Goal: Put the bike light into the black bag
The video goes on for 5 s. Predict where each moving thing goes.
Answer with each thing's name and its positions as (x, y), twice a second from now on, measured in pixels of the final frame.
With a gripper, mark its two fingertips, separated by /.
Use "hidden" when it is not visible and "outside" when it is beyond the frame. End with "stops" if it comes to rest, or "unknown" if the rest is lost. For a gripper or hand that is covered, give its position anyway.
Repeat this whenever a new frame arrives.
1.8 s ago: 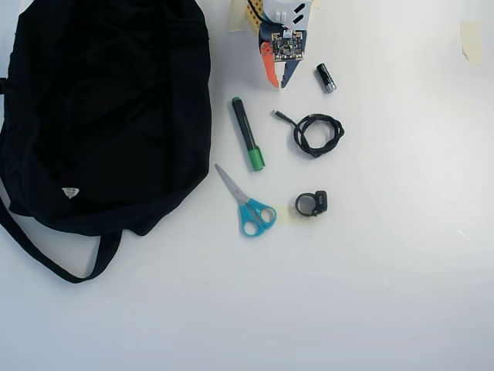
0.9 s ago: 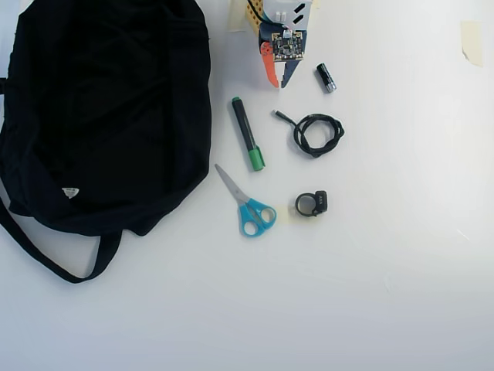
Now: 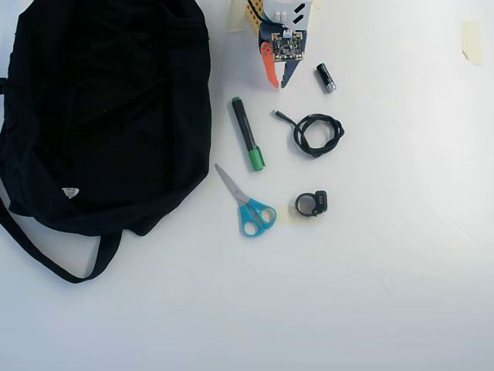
gripper: (282, 83)/(282, 83) (283, 86)/(283, 86) (300, 117)/(300, 117) (317, 145)/(316, 144) (329, 220)/(329, 220) (321, 224)/(321, 224) (321, 227)/(321, 227) (323, 207)/(323, 207) (327, 162)/(327, 162) (326, 169)/(326, 169) (330, 197)/(330, 197)

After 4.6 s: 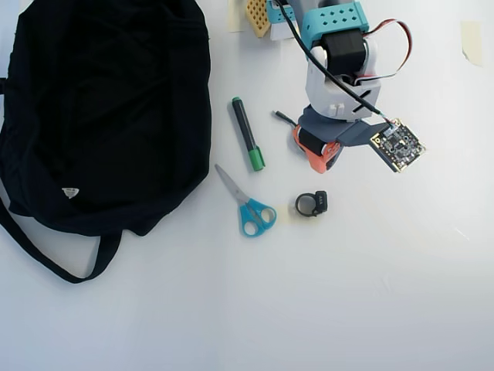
black bike light with ring strap: (312, 204) (312, 204) (312, 204) (312, 204) (312, 204) (312, 204) (312, 204) (312, 204) (311, 198) (316, 195) (327, 189)
gripper: (327, 175)/(327, 175) (331, 201)/(331, 201) (324, 193)/(324, 193) (322, 197)/(319, 207) (321, 210)/(316, 225) (319, 210)/(313, 231) (316, 212)/(310, 233) (314, 211)/(308, 231) (311, 203)/(306, 222) (314, 200)/(314, 200) (322, 195)/(322, 195)

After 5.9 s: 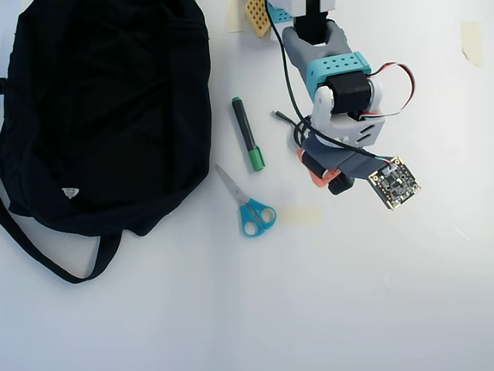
black bike light with ring strap: (336, 177) (316, 159) (291, 142) (249, 128) (209, 98) (161, 64) (144, 73) (126, 82) (116, 87) stops
gripper: (328, 185)/(328, 185) (321, 149)/(321, 149) (283, 148)/(283, 148) (240, 140)/(240, 140) (196, 101)/(196, 101) (127, 48)/(127, 48) (120, 60)/(106, 54) (289, 129)/(260, 143) (314, 77)/(314, 78) (301, 85)/(301, 85) (287, 84)/(287, 84)

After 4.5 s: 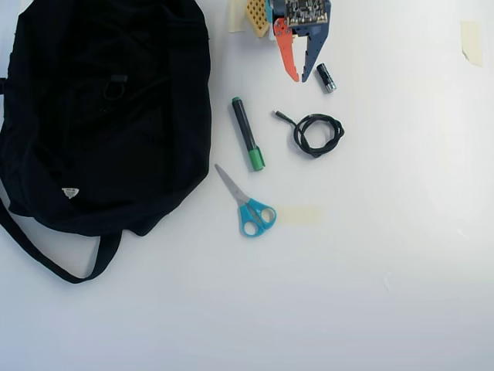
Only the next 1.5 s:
gripper: (301, 85)/(301, 85) (287, 84)/(287, 84) stops

